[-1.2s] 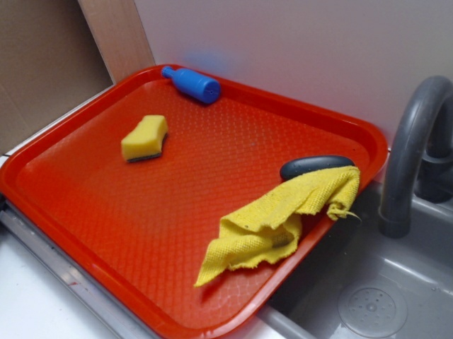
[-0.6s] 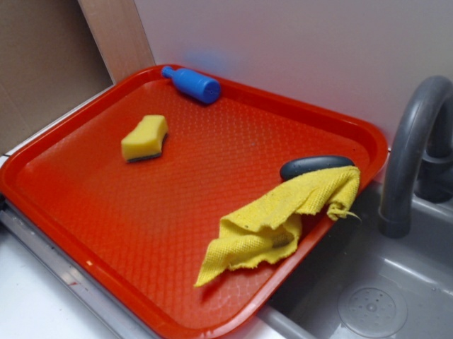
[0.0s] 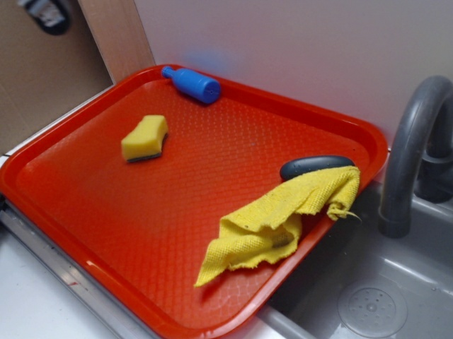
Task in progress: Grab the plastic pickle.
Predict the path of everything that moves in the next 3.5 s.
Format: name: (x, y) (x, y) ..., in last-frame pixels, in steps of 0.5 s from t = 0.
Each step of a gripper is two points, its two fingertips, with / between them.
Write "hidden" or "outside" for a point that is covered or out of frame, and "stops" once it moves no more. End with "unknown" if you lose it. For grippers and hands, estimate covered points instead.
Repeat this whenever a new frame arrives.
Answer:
dark green plastic pickle: (316, 169) (316, 168) (317, 167) (317, 165) (317, 163) (299, 157) (238, 119) (110, 34)
robot's right gripper: (72, 3)/(76, 26) (196, 42)/(200, 73) (253, 101)/(261, 138) (286, 148)/(292, 184) (297, 156)/(305, 186) (292, 150)/(301, 174) (237, 125)/(255, 147) (99, 38)/(127, 47)

